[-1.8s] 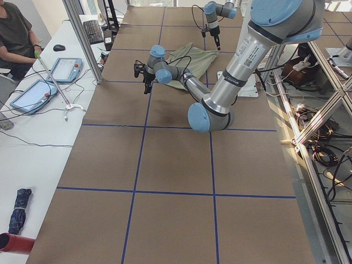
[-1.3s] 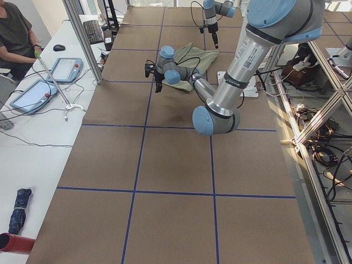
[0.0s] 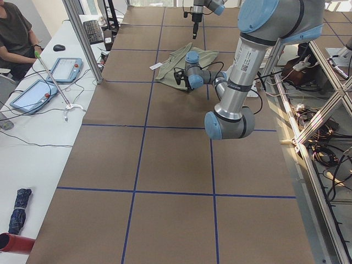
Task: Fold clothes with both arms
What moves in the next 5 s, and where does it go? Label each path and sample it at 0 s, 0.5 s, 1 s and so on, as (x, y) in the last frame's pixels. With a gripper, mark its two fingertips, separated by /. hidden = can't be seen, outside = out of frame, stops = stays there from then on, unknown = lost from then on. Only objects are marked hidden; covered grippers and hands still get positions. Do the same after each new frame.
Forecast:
olive green shirt: (185, 66) (183, 69) (180, 71) (175, 73) (168, 75) (161, 77) stops
robot's left gripper: (189, 92)/(187, 87) (187, 90)/(186, 89) (170, 92)/(170, 91) (148, 90)/(148, 90) (132, 89)/(132, 89) (127, 89)/(127, 88) (126, 87)/(126, 86) (123, 89)/(125, 82) (120, 89)/(123, 79) (132, 88)/(137, 77) (151, 75)/(156, 63)
robot's right gripper: (194, 40)/(195, 38) (194, 39)/(195, 38) (193, 39)/(194, 37) (192, 40)/(193, 38) (192, 40)/(193, 38) (192, 40)/(193, 38) (191, 41)/(192, 39) (190, 42)/(191, 40) (187, 45)/(188, 43) (178, 53)/(179, 48) (168, 63)/(167, 56)

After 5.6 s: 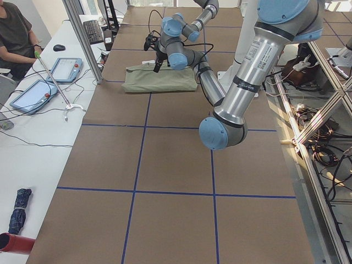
robot's right gripper: (170, 67)/(168, 60) (184, 67)/(182, 60) (190, 69)/(187, 61) (191, 68)/(188, 61) (190, 67)/(187, 60) (187, 64)/(185, 56) (186, 58)/(184, 51) (182, 60)/(179, 52) (178, 65)/(175, 57) (175, 68)/(172, 61) (172, 67)/(169, 60)

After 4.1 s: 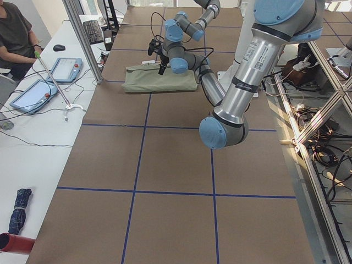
robot's right gripper: (177, 65)/(175, 57) (174, 68)/(172, 61) (171, 67)/(169, 59) (169, 64)/(166, 57) (166, 61)/(164, 54) (157, 61)/(155, 53) (152, 67)/(150, 59) (154, 70)/(152, 62) (155, 70)/(153, 62) (154, 67)/(151, 60) (151, 61)/(148, 53)

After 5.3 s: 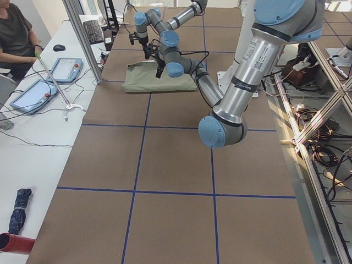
robot's left gripper: (158, 77)/(162, 65) (157, 79)/(161, 67) (156, 79)/(160, 67) (156, 79)/(160, 67) (155, 81)/(160, 69) (158, 83)/(161, 70) (176, 83)/(175, 70) (193, 85)/(189, 74) (199, 88)/(194, 79) (196, 90)/(190, 81) (194, 90)/(189, 82)
robot's right gripper: (148, 58)/(146, 50) (142, 59)/(140, 51) (139, 66)/(137, 58) (137, 69)/(135, 61) (133, 63)/(132, 56) (135, 59)/(134, 52) (152, 51)/(151, 45) (164, 47)/(164, 42) (167, 49)/(166, 44) stops

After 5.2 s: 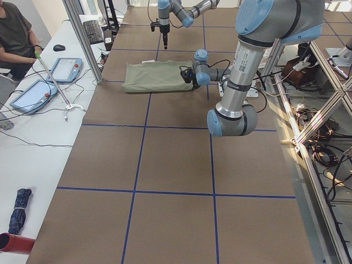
olive green shirt: (158, 77) (158, 77) (158, 77) (158, 77) (158, 77) (158, 77) (158, 77) (158, 77) (162, 78) (167, 78) (172, 79)
robot's left gripper: (194, 90)/(189, 83) (191, 87)/(190, 85) (192, 83)/(191, 81) (193, 81)/(192, 80) (193, 81)/(192, 80) (193, 81)/(192, 80) (193, 81)/(192, 80) (193, 81)/(192, 80) (194, 79)/(193, 78) (207, 77)/(206, 76) (210, 75)/(209, 74)
robot's right gripper: (166, 50)/(166, 44) (166, 50)/(166, 45) (172, 57)/(174, 53) (184, 64)/(188, 60) (189, 67)/(194, 62) (190, 68)/(195, 63) (191, 68)/(194, 65) (192, 67)/(192, 67) (192, 66)/(192, 66) (201, 58)/(201, 58) (205, 56)/(205, 56)

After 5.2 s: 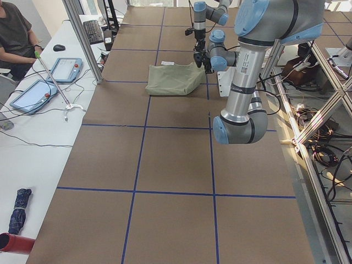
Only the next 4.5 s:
olive green shirt: (174, 79) (170, 80) (167, 80) (165, 80) stops
robot's left gripper: (205, 74)/(205, 73) (185, 76)/(184, 74) (171, 80)/(171, 79) (151, 83)/(151, 80) (142, 90)/(140, 79) (139, 99)/(140, 88) (132, 121)/(137, 109) (130, 155)/(142, 143) (138, 177)/(151, 164) (149, 191)/(158, 174)
robot's right gripper: (200, 58)/(200, 57) (180, 58)/(181, 57) (169, 62)/(169, 62) (155, 64)/(157, 63) (145, 62)/(153, 59) (145, 52)/(153, 49) (154, 29)/(157, 26) (170, 13)/(169, 9) (177, 5)/(175, 1) (180, 4)/outside

